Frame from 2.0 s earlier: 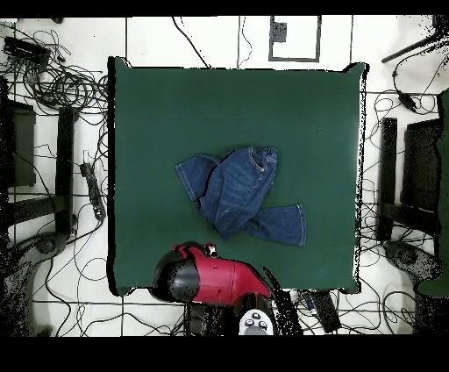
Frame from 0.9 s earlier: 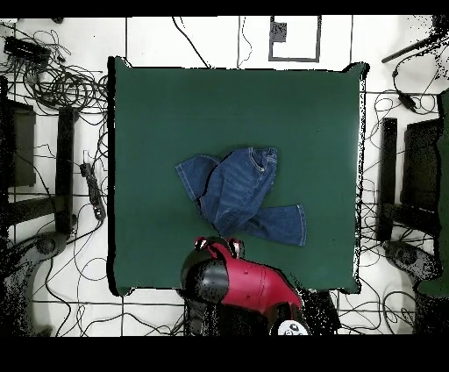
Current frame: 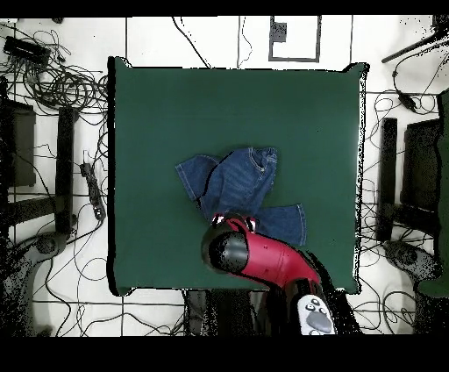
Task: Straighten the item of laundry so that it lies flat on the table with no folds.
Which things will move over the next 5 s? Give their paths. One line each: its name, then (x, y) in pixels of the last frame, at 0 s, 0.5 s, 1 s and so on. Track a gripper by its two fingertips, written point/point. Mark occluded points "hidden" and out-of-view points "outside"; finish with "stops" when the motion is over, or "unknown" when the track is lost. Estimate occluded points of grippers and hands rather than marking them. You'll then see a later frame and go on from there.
gripper: (231, 216)/(245, 218) (253, 210)/(267, 213) (267, 205)/(281, 209) (272, 198)/(286, 202) (271, 184)/(284, 188) (272, 170)/(286, 174) (273, 167)/(287, 171) (265, 163)/(279, 166) (259, 162)/(273, 164) (259, 162)/(272, 164) (258, 166)/(271, 168)

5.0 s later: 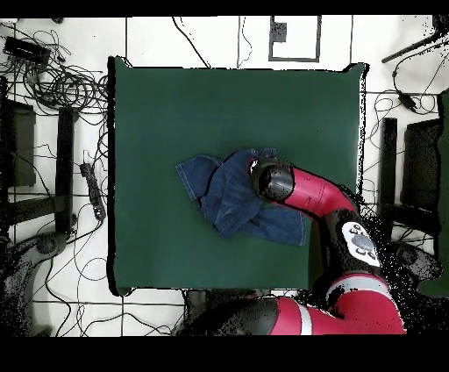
blue jeans: (242, 196) (242, 197) (242, 197) (240, 196) (237, 195) (238, 194) (241, 193) (246, 189) (252, 184) (257, 180) (260, 176)
gripper: (258, 166)/(271, 168) (266, 168)/(266, 168) (266, 169)/(266, 169) (260, 170)/(260, 170) (247, 168)/(248, 168) (247, 180)/(247, 180) (262, 174)/(262, 174) (279, 158)/(279, 158) (290, 145)/(291, 145) (304, 134)/(304, 134) (311, 127)/(311, 127)

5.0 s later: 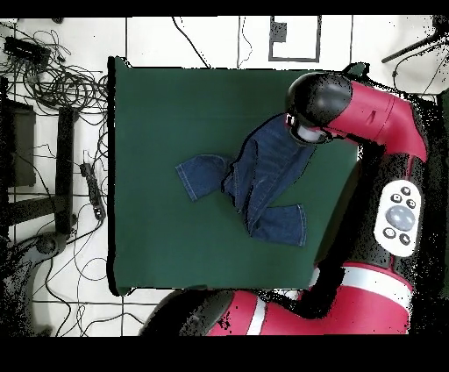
blue jeans: (260, 176) (263, 173) (269, 168) (276, 162) (281, 157) (285, 149) (287, 146) stops
gripper: (310, 128)/(310, 128) (317, 121)/(317, 121) (333, 116)/(333, 116) (347, 111)/(347, 111) (361, 107)/(361, 107) (364, 105)/(366, 106) (363, 98)/(382, 104) (363, 96)/(382, 103) (343, 93)/(362, 99) (327, 90)/(347, 95) (313, 96)/(332, 102)

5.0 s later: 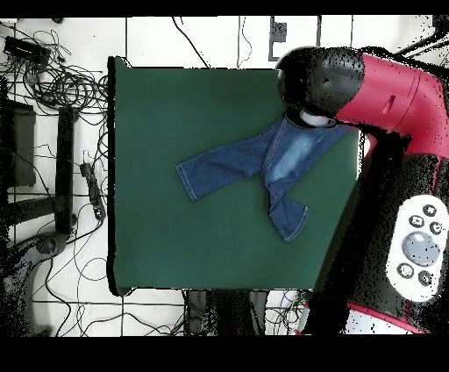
gripper: (315, 95)/(333, 100) (302, 100)/(320, 106) (286, 97)/(304, 104) (277, 104)/(294, 111) (257, 107)/(274, 113) (229, 110)/(246, 115) (227, 111)/(244, 116) (228, 111)/(244, 117) (224, 109)/(240, 116) (218, 102)/(233, 110) (204, 104)/(220, 111)

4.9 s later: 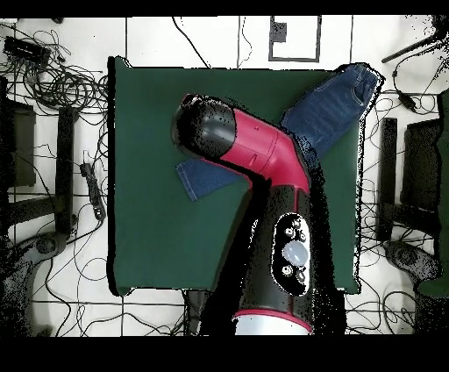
gripper: (205, 104)/(221, 111) (197, 106)/(213, 112) (198, 115)/(213, 121) (199, 124)/(214, 129) (200, 135)/(214, 140) (201, 146)/(214, 151) (202, 156)/(214, 161) (204, 158)/(216, 164) (209, 161)/(211, 162) stops

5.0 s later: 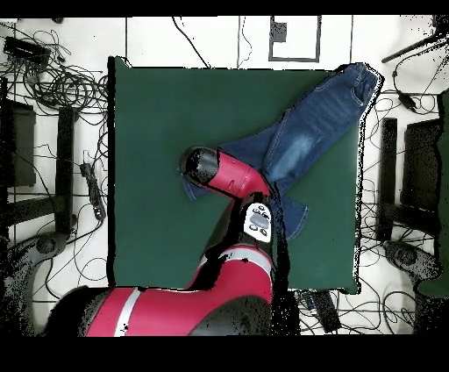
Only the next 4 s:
blue jeans: (286, 145) (281, 144) (271, 144) (262, 144) (256, 145) stops
gripper: (209, 161)/(209, 161) (197, 162)/(197, 162) (177, 158)/(177, 158) (159, 153)/(159, 153) (149, 146)/(149, 146) (151, 147)/(151, 147) (152, 149)/(152, 149) (152, 149)/(152, 149) (147, 144)/(157, 153)

